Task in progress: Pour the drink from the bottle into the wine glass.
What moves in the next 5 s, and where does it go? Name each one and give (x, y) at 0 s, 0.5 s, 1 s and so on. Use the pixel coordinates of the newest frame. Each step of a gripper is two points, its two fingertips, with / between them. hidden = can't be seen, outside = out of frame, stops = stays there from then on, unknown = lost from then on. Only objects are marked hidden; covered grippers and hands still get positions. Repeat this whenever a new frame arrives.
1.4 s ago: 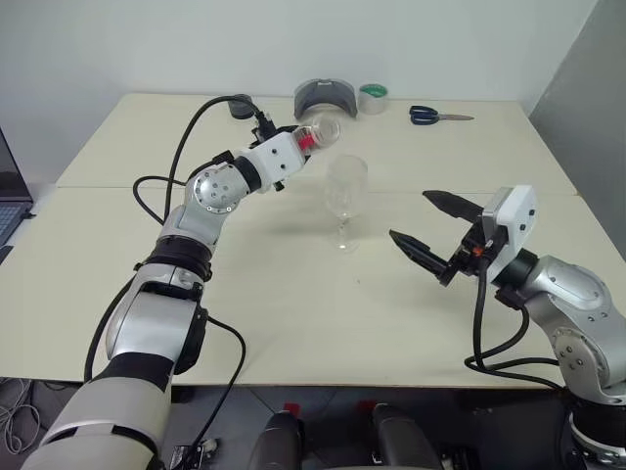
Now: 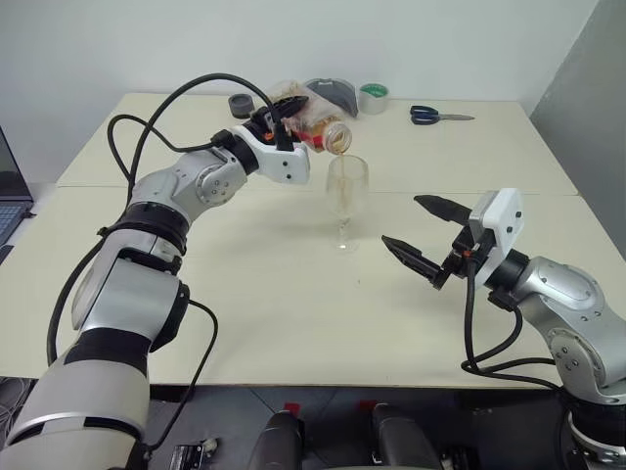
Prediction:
clear plastic bottle with red label: (308, 116) (305, 117) (308, 112) (307, 109) (308, 109) (310, 111) (303, 118) (279, 131) (256, 144) (228, 192) (225, 199)
left gripper: (308, 98)/(303, 136) (304, 98)/(299, 136) (306, 91)/(301, 131) (306, 89)/(301, 129) (306, 90)/(301, 129) (308, 92)/(303, 132) (298, 102)/(299, 136) (268, 125)/(284, 146) (238, 147)/(268, 157) (210, 193)/(244, 198) (211, 202)/(247, 209)
right gripper: (414, 198)/(381, 236) (412, 194)/(379, 231) (405, 198)/(373, 236) (402, 203)/(370, 240) (400, 207)/(368, 245) (398, 208)/(367, 246) (391, 208)/(360, 247) (378, 208)/(347, 249) (365, 208)/(335, 250) (342, 215)/(315, 258) (338, 217)/(312, 260)

